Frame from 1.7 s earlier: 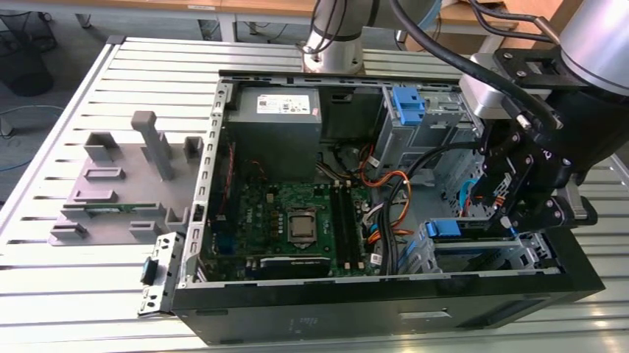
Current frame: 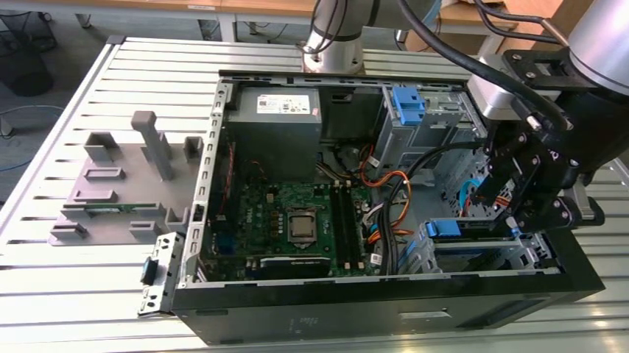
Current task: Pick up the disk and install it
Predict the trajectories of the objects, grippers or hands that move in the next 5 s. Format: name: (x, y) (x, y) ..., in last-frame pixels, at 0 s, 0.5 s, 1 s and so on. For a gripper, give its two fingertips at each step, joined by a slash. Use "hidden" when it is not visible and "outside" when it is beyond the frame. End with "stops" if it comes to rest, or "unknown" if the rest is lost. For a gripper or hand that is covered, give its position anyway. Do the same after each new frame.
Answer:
gripper: (487, 195)/(501, 227) (491, 194)/(505, 225) (491, 189)/(505, 220) (492, 189)/(506, 220) (491, 191)/(504, 221) (490, 193)/(503, 224) (488, 196)/(501, 226) (488, 197)/(501, 227) (488, 197)/(501, 227) (490, 202)/(498, 222) (493, 209)/(495, 215)

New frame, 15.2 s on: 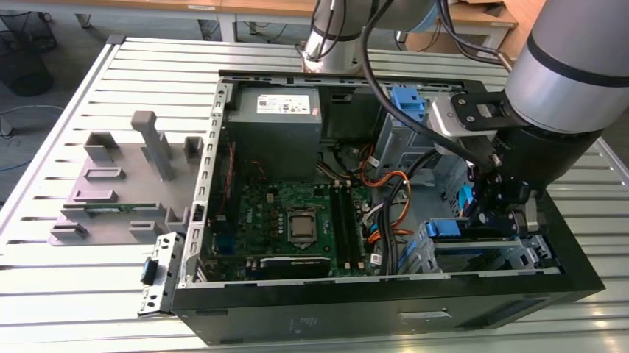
gripper: (477, 218)/(479, 223) (477, 218)/(479, 223) (476, 216)/(480, 226) (477, 214)/(481, 224) (483, 207)/(488, 217) (485, 205)/(490, 215) (478, 204)/(482, 215) (471, 204)/(475, 214) (474, 204)/(478, 215) (485, 204)/(490, 215) (490, 204)/(494, 215)

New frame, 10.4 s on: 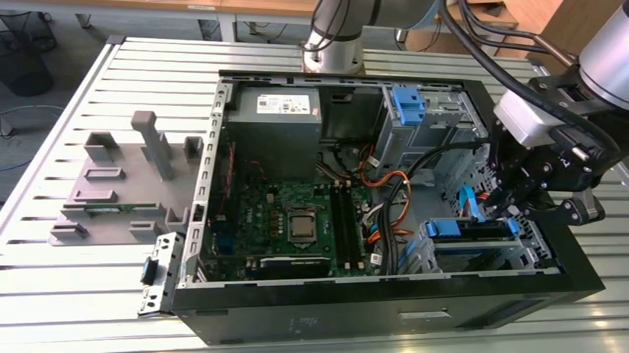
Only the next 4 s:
gripper: (495, 205)/(502, 215) (496, 205)/(503, 215) (496, 205)/(503, 215) (494, 203)/(504, 217) (494, 202)/(505, 218) (497, 202)/(509, 218) (502, 202)/(514, 217) (505, 202)/(517, 218) (511, 202)/(524, 218)

